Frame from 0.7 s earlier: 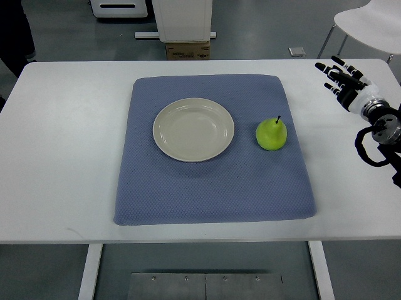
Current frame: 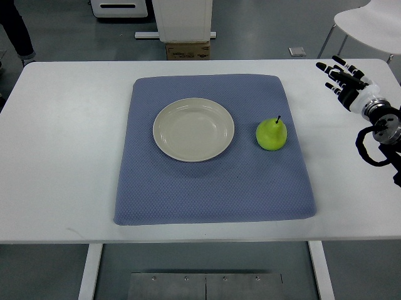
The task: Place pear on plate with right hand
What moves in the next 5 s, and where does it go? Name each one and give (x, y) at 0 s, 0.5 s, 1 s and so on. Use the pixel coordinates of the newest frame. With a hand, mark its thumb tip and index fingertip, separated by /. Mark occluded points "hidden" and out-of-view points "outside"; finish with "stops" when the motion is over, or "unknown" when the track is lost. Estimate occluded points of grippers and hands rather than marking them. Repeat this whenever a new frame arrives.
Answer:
right robot hand: (317, 64)/(333, 57) (325, 58)/(344, 49) (332, 52)/(354, 41) (321, 69)/(340, 58) (306, 77)/(320, 51) (293, 100)/(302, 69) (280, 124)/(284, 87) (268, 147)/(267, 105) (269, 150)/(269, 110) (268, 151)/(267, 112) (264, 151)/(263, 115)

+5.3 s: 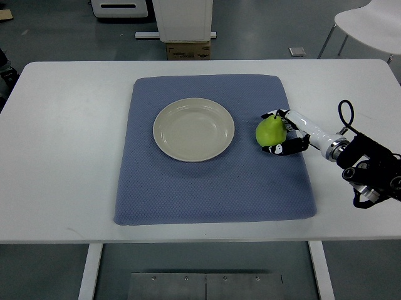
green pear: (271, 132) (287, 106) (284, 91) (256, 103) (228, 115) (200, 127) (208, 125) (216, 123) (211, 118) (218, 121) (209, 140)
right robot hand: (263, 149)/(262, 117) (278, 123)/(279, 91) (274, 109)/(276, 76) (247, 120)/(247, 87) (220, 132)/(218, 98) (193, 143)/(188, 109) (209, 125)/(211, 90) (226, 107)/(235, 72) (242, 80)/(257, 50) (268, 75)/(281, 63) (284, 79)/(297, 68)

